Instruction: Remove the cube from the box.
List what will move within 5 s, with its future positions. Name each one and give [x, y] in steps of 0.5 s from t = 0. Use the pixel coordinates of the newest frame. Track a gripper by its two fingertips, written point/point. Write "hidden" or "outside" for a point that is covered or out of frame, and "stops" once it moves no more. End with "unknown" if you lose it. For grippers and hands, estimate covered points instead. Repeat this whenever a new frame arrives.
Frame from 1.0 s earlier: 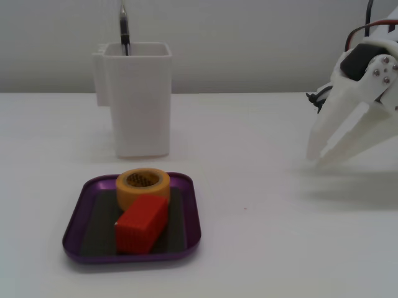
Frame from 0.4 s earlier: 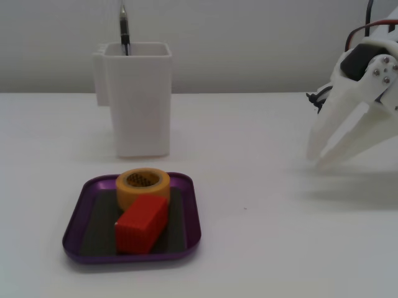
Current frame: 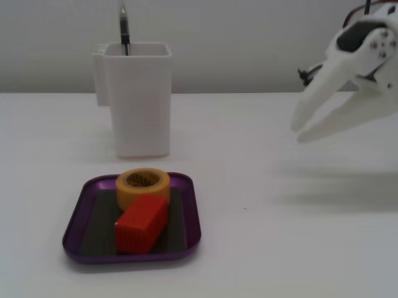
red block: [142, 224] [142, 224] [142, 224] [143, 223] [150, 218] [157, 220] [158, 221] [158, 221] [155, 207] [131, 142] [169, 98]
white robot gripper: [295, 130]/[299, 141] [271, 107]/[300, 127] [127, 197]/[205, 212] [95, 195]/[162, 209] [108, 201]/[171, 211] [117, 204]/[179, 211] [119, 211]/[184, 218] [126, 224]/[191, 229] [125, 221]/[182, 225] [106, 154]/[150, 165] [147, 110]/[189, 121]

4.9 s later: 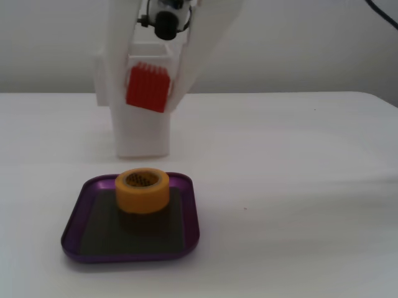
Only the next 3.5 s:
red block: [148, 88] [254, 141] [302, 179] [298, 192] [293, 194] stops
white robot gripper: [126, 99]/[169, 112] [231, 153]/[270, 159] [281, 192]/[320, 192] [274, 192]/[323, 195] [248, 87]/[301, 113] [266, 109]/[309, 141] [290, 138]/[319, 163] [317, 161]/[328, 172]

